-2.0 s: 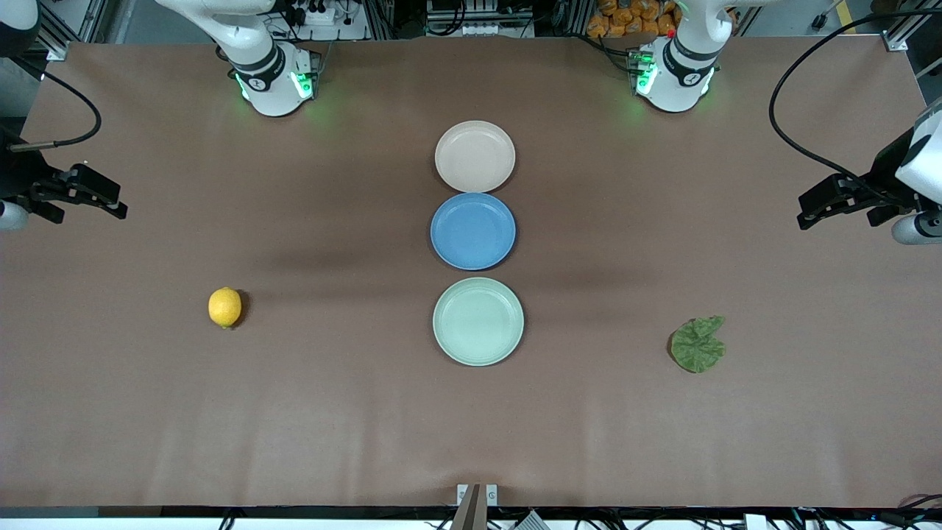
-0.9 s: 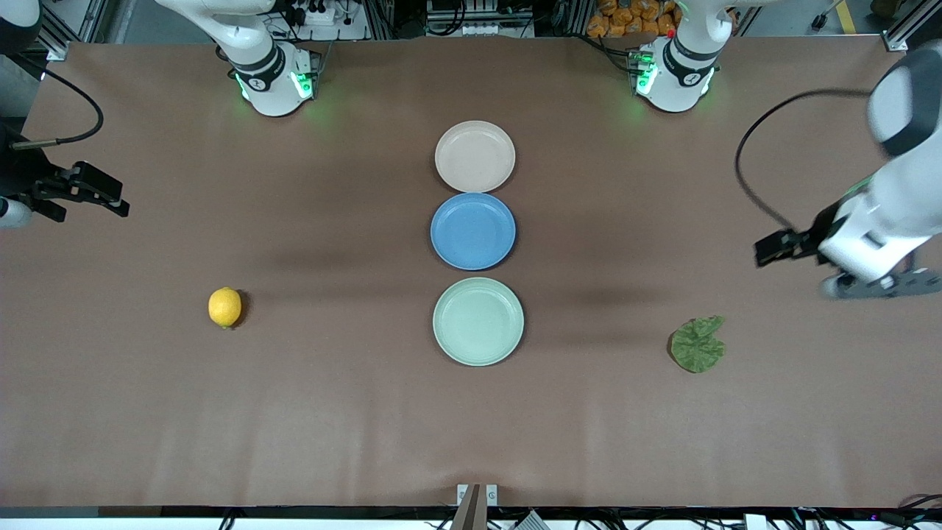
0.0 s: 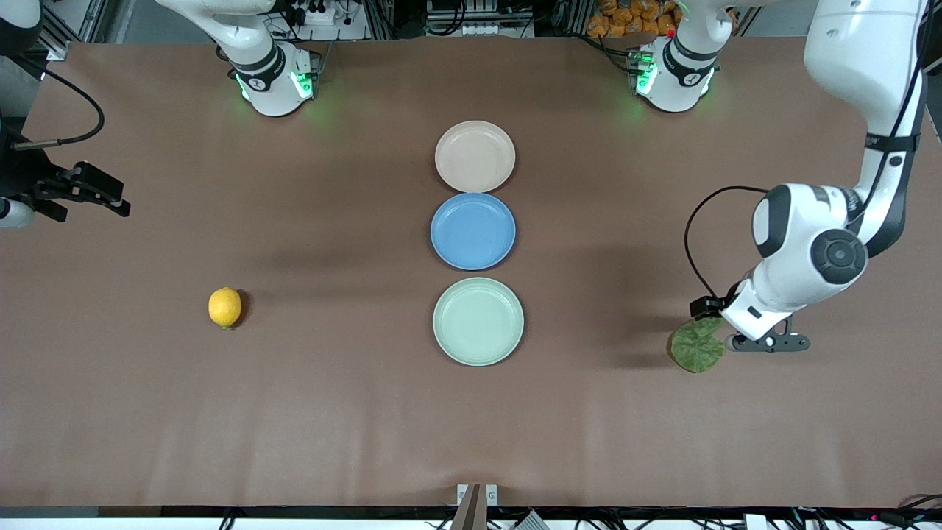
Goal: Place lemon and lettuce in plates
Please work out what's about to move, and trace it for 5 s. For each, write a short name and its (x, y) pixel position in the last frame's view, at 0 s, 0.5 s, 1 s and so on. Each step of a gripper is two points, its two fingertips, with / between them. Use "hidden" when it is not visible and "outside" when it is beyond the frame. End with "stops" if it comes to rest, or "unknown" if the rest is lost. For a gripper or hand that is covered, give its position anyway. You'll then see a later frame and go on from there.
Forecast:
green lettuce leaf: (698, 344) (698, 345) (698, 346) (697, 349) (696, 357) (679, 362) (620, 355) (548, 342) (505, 330) (491, 323) (490, 321)
robot's left gripper: (698, 317)/(741, 317) (695, 336)/(736, 336) (689, 339)/(722, 339) (695, 339)/(705, 339) (702, 348)/(702, 348) (691, 353)/(692, 353) (625, 345)/(626, 345) (544, 328)/(545, 328) (499, 319)/(500, 319) (484, 312)/(493, 309) (504, 340)/(541, 333)
robot's right gripper: (68, 216)/(126, 211) (70, 216)/(127, 211) (72, 217)/(129, 213) (72, 218)/(130, 213) (77, 219)/(134, 214) (139, 251)/(187, 247) (173, 260)/(216, 256) (191, 275)/(231, 273) (206, 284)/(243, 282) (201, 300)/(239, 297) (205, 307)/(242, 304)

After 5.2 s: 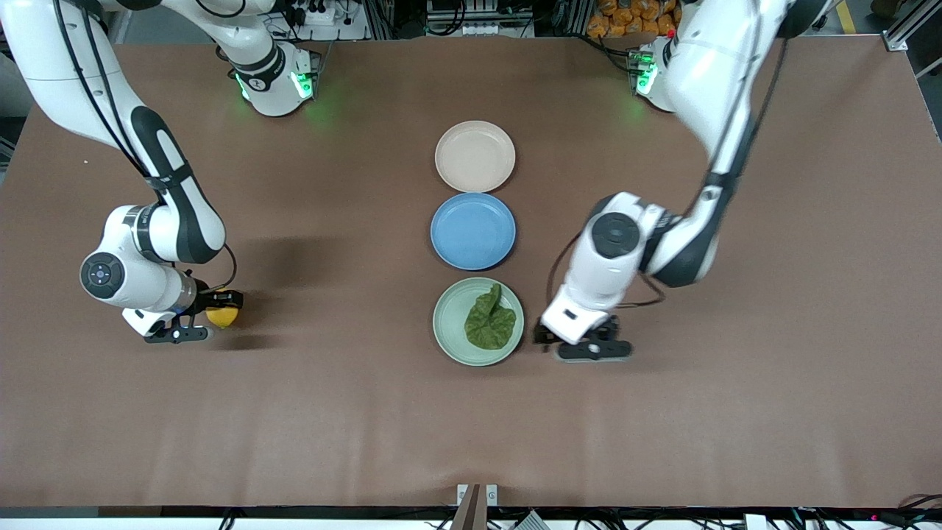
yellow lemon: (222, 309) (225, 305) (229, 283) (275, 250) (357, 215) (412, 174) (451, 155) (464, 151) stops
robot's left gripper: (547, 348)/(590, 346) (669, 319)/(720, 325) (727, 269)/(783, 273) (761, 237)/(819, 239) (773, 223)/(833, 224) (790, 221)/(849, 220) (810, 211)/(869, 208) (809, 213)/(870, 210) (801, 215)/(863, 214) (801, 213)/(863, 212) (794, 213)/(855, 213)
robot's right gripper: (208, 306)/(238, 304) (212, 303)/(239, 301) (211, 281)/(240, 278) (262, 246)/(291, 243) (344, 210)/(373, 208) (395, 174)/(424, 174) (441, 146)/(468, 146) (455, 139)/(480, 140) (453, 141)/(486, 143) (454, 142)/(489, 144) (442, 174)/(478, 180)

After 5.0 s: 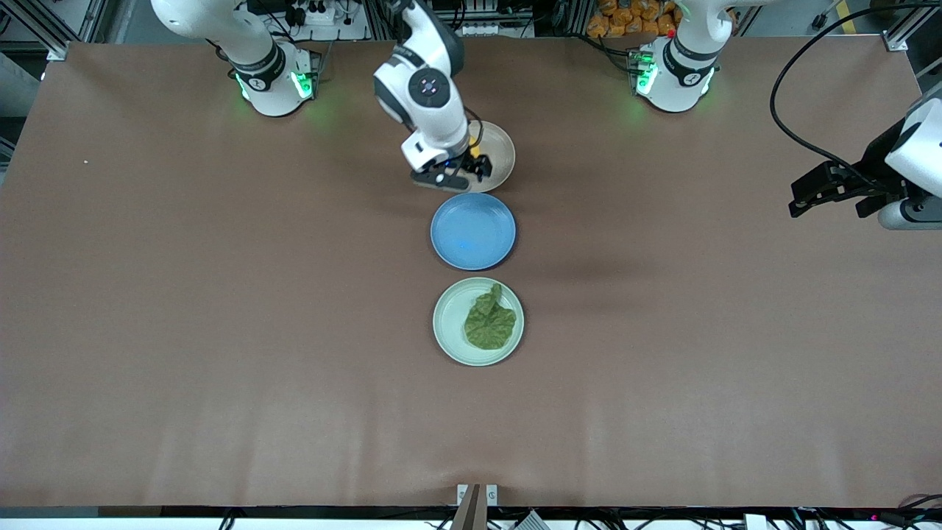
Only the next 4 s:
robot's left gripper: (794, 213)/(856, 212) (792, 213)/(853, 213) (795, 212)/(856, 211) (784, 210)/(846, 211) (783, 210)/(844, 210) (780, 206)/(841, 207) (773, 206)/(834, 208) (761, 207)/(821, 210) (763, 208)/(822, 208)
robot's right gripper: (445, 170)/(480, 176) (403, 217)/(440, 224) (332, 261)/(371, 263) (252, 279)/(292, 275) (215, 249)/(260, 244) (153, 235)/(207, 225) (92, 222)/(150, 210) (86, 213)/(144, 205) (80, 209)/(139, 201)

